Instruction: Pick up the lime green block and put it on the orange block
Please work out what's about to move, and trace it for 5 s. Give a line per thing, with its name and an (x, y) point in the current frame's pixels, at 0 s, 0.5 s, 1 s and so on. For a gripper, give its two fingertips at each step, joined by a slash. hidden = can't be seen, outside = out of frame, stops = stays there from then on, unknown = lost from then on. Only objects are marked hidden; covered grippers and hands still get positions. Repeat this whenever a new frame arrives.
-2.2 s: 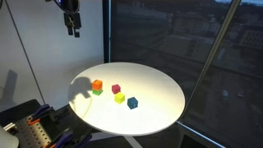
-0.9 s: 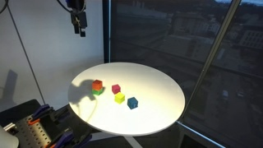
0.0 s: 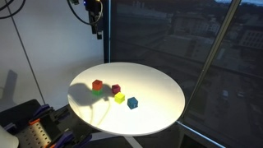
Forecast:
gripper: (99, 39)/(95, 35) (107, 46)/(102, 41) (112, 53)/(107, 48) (116, 62)/(111, 56) (121, 69)/(116, 64) (124, 73)/(119, 67) (124, 74)/(119, 68) (123, 75)/(119, 69) (122, 80)/(117, 74) (123, 84)/(118, 78) (122, 88)/(117, 82)

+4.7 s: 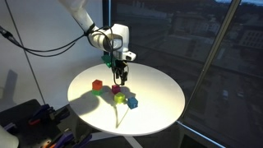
gripper: (122, 85)/(118, 79) (122, 89)/(117, 83) (123, 92)/(117, 86) (124, 93)/(117, 88) (124, 93)/(116, 88) (124, 93)/(115, 89) (124, 93)/(116, 89) (124, 93)/(116, 89) (124, 93)/(115, 89) (125, 93)/(117, 88) (126, 95)/(117, 89)

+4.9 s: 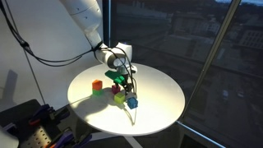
lime green block: (120, 98) (120, 98) (120, 98) (120, 98) (120, 98) (120, 98) (120, 98) (120, 97) (120, 96) (120, 92) (119, 85)
gripper: (126, 95)/(117, 89) (125, 96)/(117, 90) (125, 97)/(117, 91) (125, 98)/(116, 92) (124, 99)/(116, 93) (124, 99)/(116, 94) (122, 99)/(117, 96) (123, 99)/(118, 96) (123, 96)/(118, 93) (122, 92)/(117, 89) (122, 86)/(116, 83)

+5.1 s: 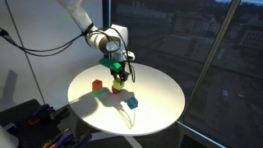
lime green block: (118, 84) (113, 80) (108, 76) (103, 75) (101, 74) (100, 74) (98, 74) (97, 75) (97, 77) stops
gripper: (121, 85)/(116, 82) (116, 79)/(110, 77) (111, 77)/(104, 74) (107, 75)/(100, 73) (104, 75)/(98, 73) (103, 74)/(97, 73) (102, 74)/(95, 72) (100, 75)/(94, 73) (100, 77)/(94, 75) (103, 76)/(92, 74) (104, 76)/(93, 73)

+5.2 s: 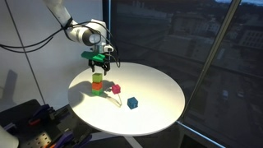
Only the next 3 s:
gripper: (105, 75)/(94, 72) (106, 73)/(95, 70) (106, 75)/(96, 70) (106, 75)/(97, 70) (103, 73)/(95, 67) (102, 70)/(93, 64) (94, 70)/(86, 64)

